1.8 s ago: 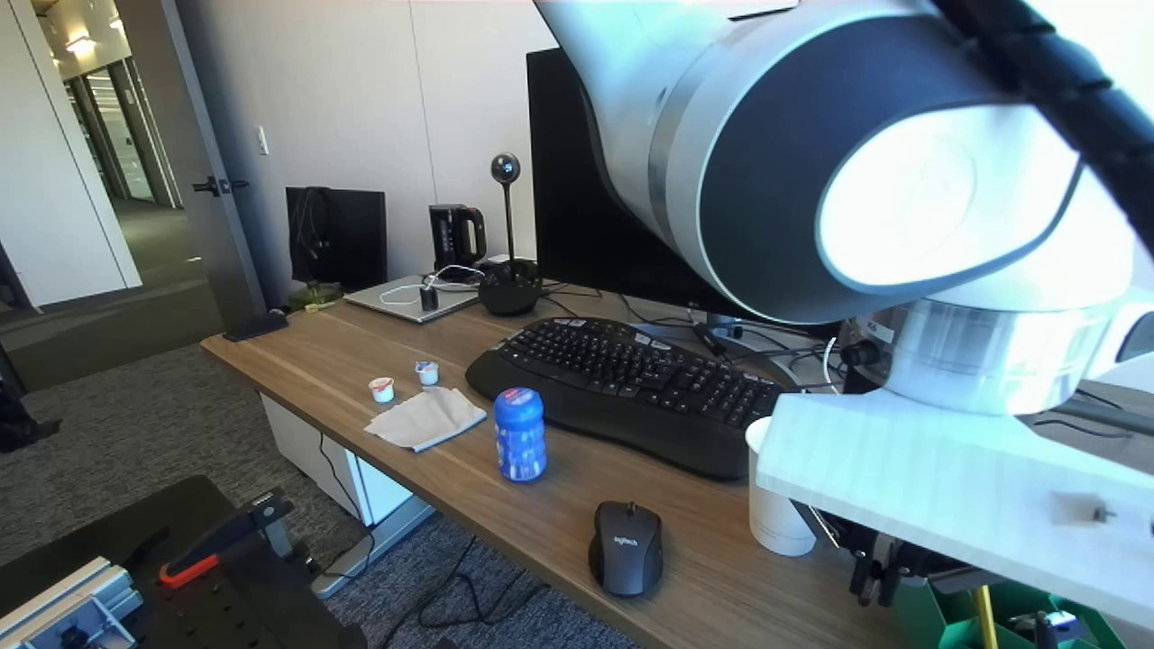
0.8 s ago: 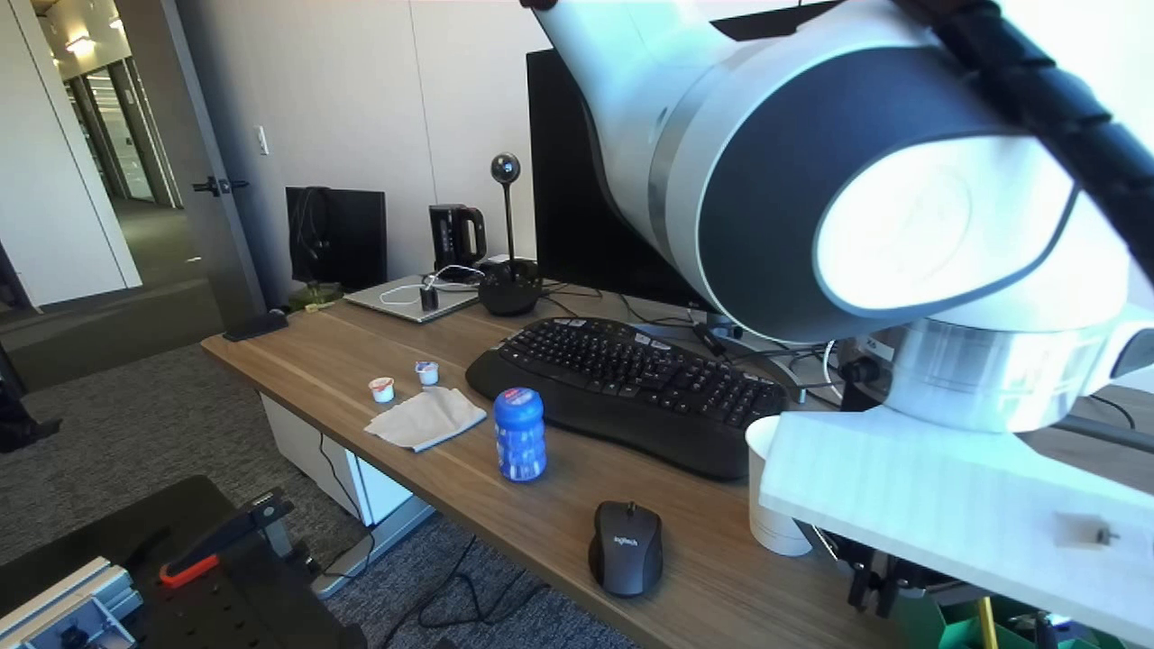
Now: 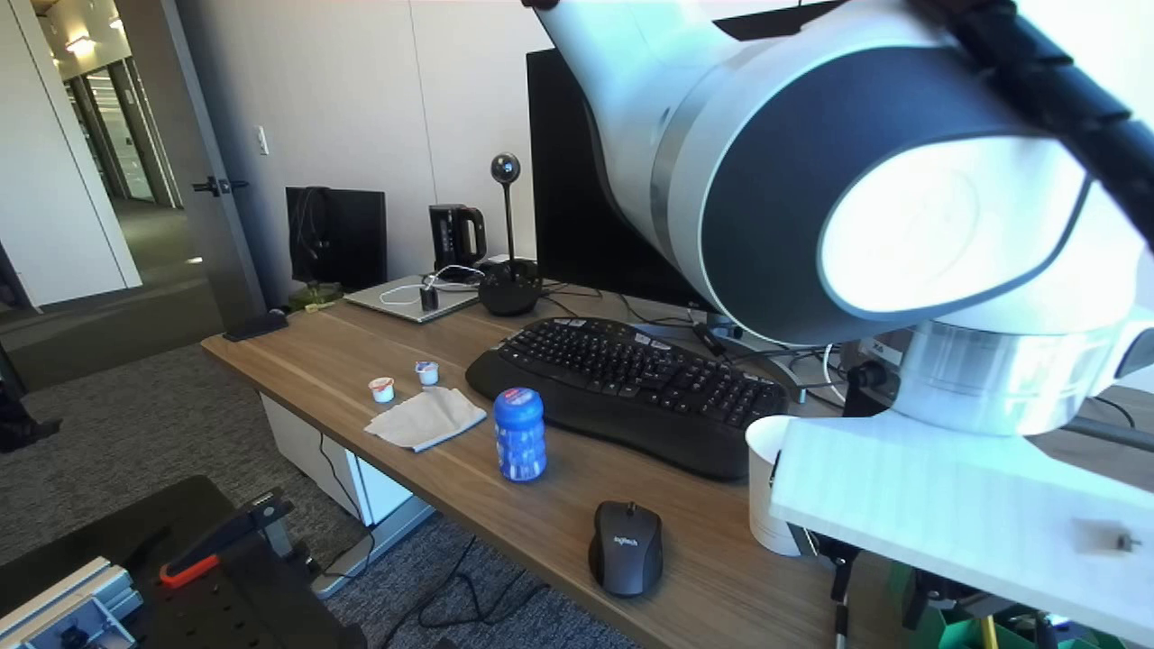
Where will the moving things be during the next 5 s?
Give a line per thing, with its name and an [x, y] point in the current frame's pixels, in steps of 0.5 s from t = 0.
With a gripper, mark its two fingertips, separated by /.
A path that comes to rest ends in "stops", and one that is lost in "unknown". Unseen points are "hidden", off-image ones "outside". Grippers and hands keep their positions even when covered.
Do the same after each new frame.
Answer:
black and silver pen: [840, 627] [817, 629] stops
gripper: [901, 615]/[842, 593] [954, 625]/[808, 572] outside/[860, 580] outside/[904, 586] outside/[880, 555] [1063, 647]/[839, 530] [1013, 614]/[809, 514] [991, 576]/[770, 478] [972, 565]/[752, 469] [946, 587]/[745, 498] [970, 599]/[786, 526]

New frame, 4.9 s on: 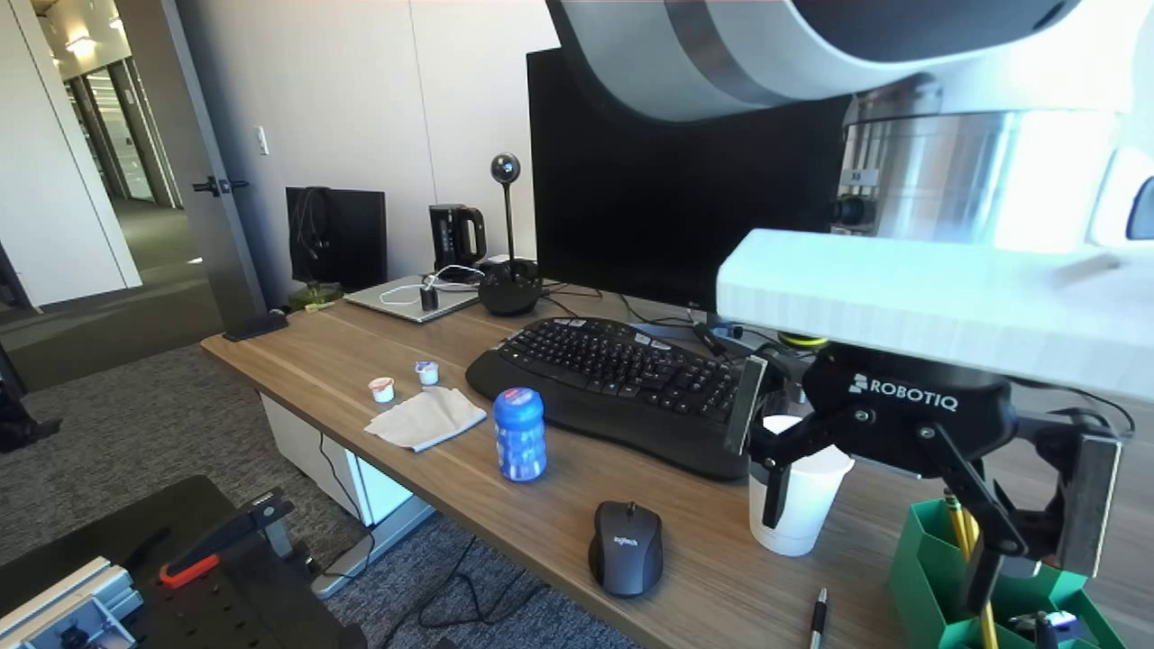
gripper: [966, 600]/[781, 525] [983, 567]/[801, 507] [979, 529]/[800, 479] [981, 507]/[800, 462] [976, 511]/[795, 464] [976, 511]/[795, 464] [976, 511]/[795, 464] [976, 511]/[795, 464] [972, 515]/[793, 467] [932, 486]/[769, 448] [857, 458]/[711, 426]

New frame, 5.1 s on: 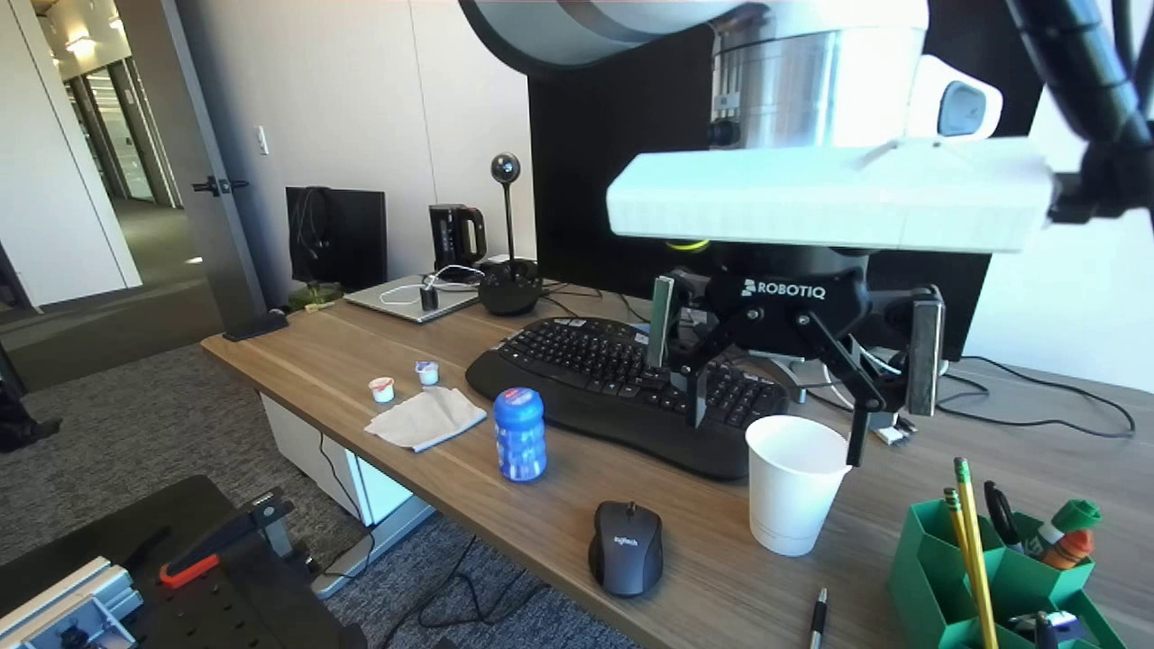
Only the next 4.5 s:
gripper: [847, 457]/[702, 424] [761, 441]/[622, 411] [684, 424]/[552, 404] [593, 434]/[467, 422] [570, 453]/[450, 438] [565, 465]/[458, 440] stops

